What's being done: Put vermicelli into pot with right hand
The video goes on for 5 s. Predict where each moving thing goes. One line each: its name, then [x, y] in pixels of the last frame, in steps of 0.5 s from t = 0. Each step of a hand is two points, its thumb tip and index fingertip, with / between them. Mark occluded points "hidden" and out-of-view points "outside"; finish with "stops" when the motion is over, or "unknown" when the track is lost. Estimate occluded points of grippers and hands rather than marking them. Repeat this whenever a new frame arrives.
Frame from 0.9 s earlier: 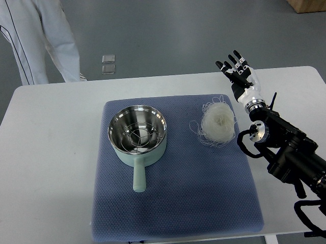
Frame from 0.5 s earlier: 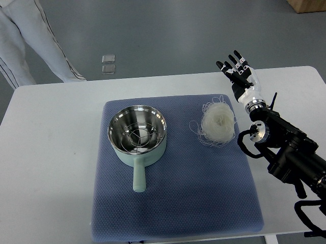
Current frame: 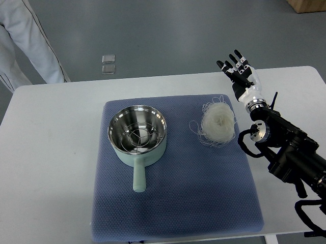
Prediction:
white vermicelli bundle: [218, 123] [218, 123] [218, 123] [218, 123] [218, 123] [218, 123] [218, 123] [218, 125] [218, 126] [216, 124] [199, 88]
black and white robot hand: [218, 63]/[236, 51] [219, 59]/[237, 47] [221, 56]/[239, 44] [217, 68]/[226, 49] [211, 90]/[203, 60] [217, 109]/[193, 79] [234, 123]/[200, 103] [233, 131]/[199, 111] [228, 133]/[201, 115] [220, 124]/[205, 112] [203, 87]/[189, 75]

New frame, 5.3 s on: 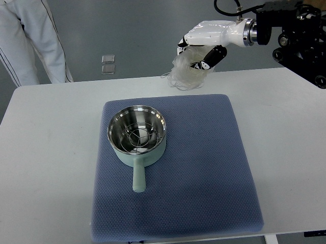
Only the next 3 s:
white vermicelli bundle: [189, 68] [130, 93] [129, 129] [131, 133] stops
black and white robot hand: [193, 66]/[179, 53] [134, 89]/[116, 76] [133, 125]/[117, 114] [144, 133]/[110, 113] [170, 101]/[156, 80] [196, 70]/[201, 46] [216, 45]/[238, 19]

